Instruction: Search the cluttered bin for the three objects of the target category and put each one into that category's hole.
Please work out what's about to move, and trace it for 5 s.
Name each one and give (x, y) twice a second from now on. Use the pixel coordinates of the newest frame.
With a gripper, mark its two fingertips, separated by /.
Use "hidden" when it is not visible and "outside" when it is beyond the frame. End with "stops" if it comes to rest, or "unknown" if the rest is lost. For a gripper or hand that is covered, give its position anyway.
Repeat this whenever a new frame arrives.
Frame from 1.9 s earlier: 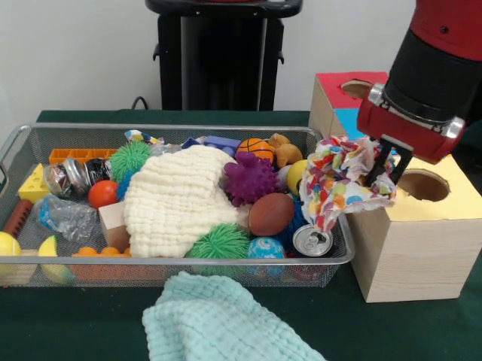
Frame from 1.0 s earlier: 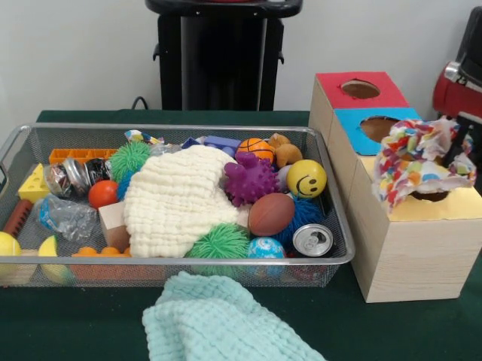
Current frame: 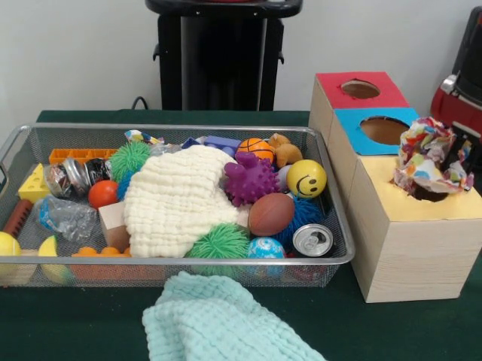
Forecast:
crumpled polka-dot paper: (432, 157) (422, 166) (421, 171) stops
gripper: (452, 173)/(452, 173) (434, 190)/(434, 190) (433, 194)/(433, 194) (436, 196)/(436, 196) (436, 196)/(436, 196) (435, 196)/(435, 196) (437, 197)/(437, 197) (437, 197)/(437, 197) (437, 198)/(437, 198) (437, 197)/(437, 197) (437, 198)/(433, 195)

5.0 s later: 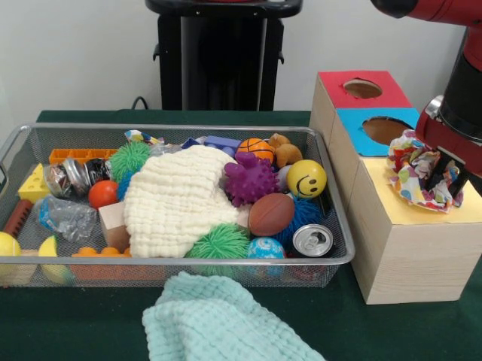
crumpled polka-dot paper: (423, 171) (423, 171) (423, 171) (422, 171) (422, 171) (422, 171) (421, 170) (415, 170) (406, 171) (406, 177) (425, 182)
gripper: (437, 198)/(433, 195) (437, 197)/(432, 194) (437, 197)/(432, 194) (436, 197)/(431, 194) (436, 197)/(432, 194) (436, 197)/(432, 194) (435, 196)/(431, 193) (427, 197)/(423, 194) (419, 196)/(411, 191) (396, 195)/(379, 186) (363, 175)/(332, 158)

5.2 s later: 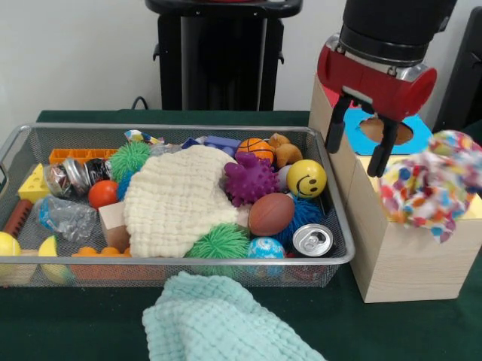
crumpled polka-dot paper: (432, 183) (442, 187) (442, 187) (442, 187) (442, 187) (442, 187) (442, 187) (442, 188) (437, 186) (437, 186) (441, 189)
gripper: (364, 167)/(332, 150) (367, 155)/(367, 155) (377, 158)/(377, 158) (392, 143)/(392, 143) (447, 95)/(447, 95) (464, 85)/(464, 85) (457, 110)/(457, 110) (442, 148)/(442, 148) (423, 167)/(423, 167) (413, 182)/(413, 182) (408, 203)/(408, 203)

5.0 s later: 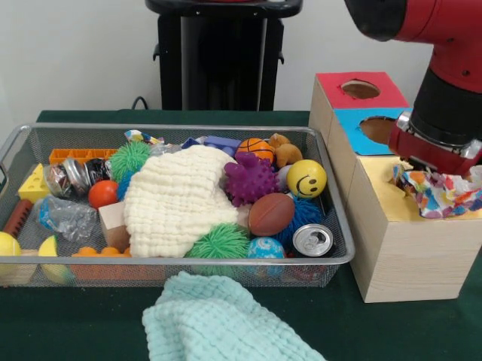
gripper: (408, 203)/(408, 203) (415, 227)/(415, 227) (415, 227)/(415, 227) (409, 219)/(409, 219) (403, 199)/(403, 199) (405, 186)/(405, 186) (409, 173)/(409, 173) (426, 163)/(426, 163) (430, 150)/(430, 150) (444, 136)/(444, 136) outside

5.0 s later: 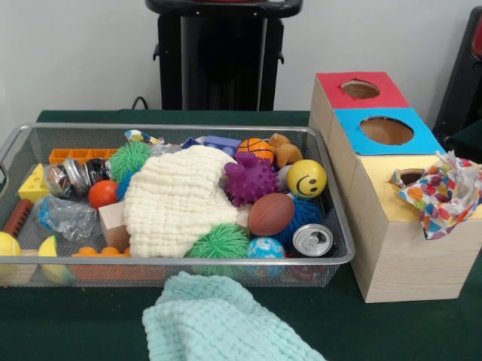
crumpled polka-dot paper: (442, 193) (442, 193) (441, 193) (440, 193) (440, 192) (438, 192) (435, 196) (434, 196) (432, 196) (429, 196) (425, 197)
gripper: outside outside outside outside (480, 191)/(480, 191) (469, 193)/(469, 193) (461, 206)/(461, 206) (460, 205)/(460, 205) (458, 206)/(458, 206) (455, 206)/(455, 206) (449, 206)/(449, 206)

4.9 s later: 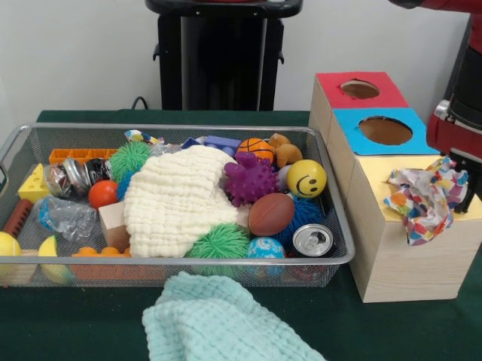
crumpled polka-dot paper: (427, 197) (415, 197) (398, 190) (391, 190) (392, 192) (394, 193) (401, 193) stops
gripper: (451, 206)/(451, 206) (438, 205)/(438, 205) (420, 195)/(420, 195) (406, 194)/(406, 194) (407, 199)/(407, 199) (409, 200)/(409, 200) (419, 199)/(419, 199) stops

